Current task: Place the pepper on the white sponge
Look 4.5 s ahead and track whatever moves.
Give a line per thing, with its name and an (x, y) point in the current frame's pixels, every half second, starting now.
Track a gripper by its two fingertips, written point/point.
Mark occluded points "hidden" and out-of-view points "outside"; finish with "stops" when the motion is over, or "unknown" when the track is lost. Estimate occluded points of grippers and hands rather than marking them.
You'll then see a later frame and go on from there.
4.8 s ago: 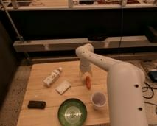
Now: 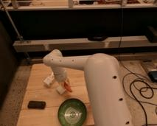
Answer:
red pepper: (67, 87) (64, 88) (65, 87) (63, 85) (64, 84) (64, 84) (65, 85) (64, 85) (62, 87) (60, 89)
robot's right gripper: (65, 87)/(66, 86) (62, 88)/(63, 87) (62, 88)/(65, 86) (60, 85)/(61, 84) (61, 83)/(61, 82) (62, 83)/(62, 82) (61, 84)/(62, 83) (59, 86)/(65, 82) (58, 87)/(67, 81) (60, 86)/(65, 82)

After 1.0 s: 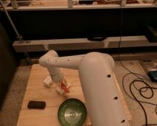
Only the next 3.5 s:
red pepper: (65, 87) (63, 85) (64, 84) (64, 84) (65, 85) (64, 85) (62, 87) (60, 89)
robot's right gripper: (62, 88)/(65, 86) (60, 85)/(61, 84) (61, 83)/(61, 82) (62, 83)/(62, 82) (61, 84)/(62, 83) (59, 86)/(65, 82) (58, 87)/(67, 81) (60, 86)/(65, 82)

